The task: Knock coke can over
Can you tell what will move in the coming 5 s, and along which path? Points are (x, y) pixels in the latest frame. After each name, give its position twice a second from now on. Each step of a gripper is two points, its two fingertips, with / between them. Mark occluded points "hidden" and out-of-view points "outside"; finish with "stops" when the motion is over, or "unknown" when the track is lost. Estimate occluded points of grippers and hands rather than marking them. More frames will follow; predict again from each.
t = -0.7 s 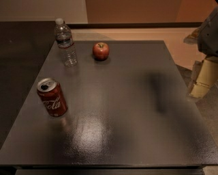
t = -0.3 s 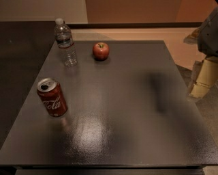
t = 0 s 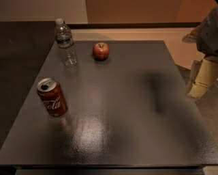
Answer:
red coke can: (52, 97) (52, 97) (52, 97) (52, 97) (52, 97) (52, 97) (52, 97) (52, 98) (51, 99) (54, 94) (65, 86)
robot gripper: (190, 99)/(183, 40) (168, 103)/(163, 41) (140, 110)/(136, 46) (112, 114)/(110, 53) (88, 117)/(88, 59) (68, 121)/(71, 64) (53, 125)/(60, 69) (47, 123)/(53, 75) (42, 109)/(48, 83) (44, 103)/(50, 77) (57, 96)/(61, 71)

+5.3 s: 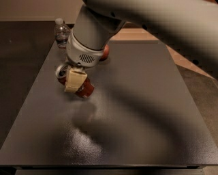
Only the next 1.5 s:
red coke can: (75, 81) (89, 83) (99, 86) (104, 88)
robot gripper: (69, 91)/(71, 68) (87, 94)/(87, 71) (97, 98)/(96, 77) (102, 101)/(100, 80)

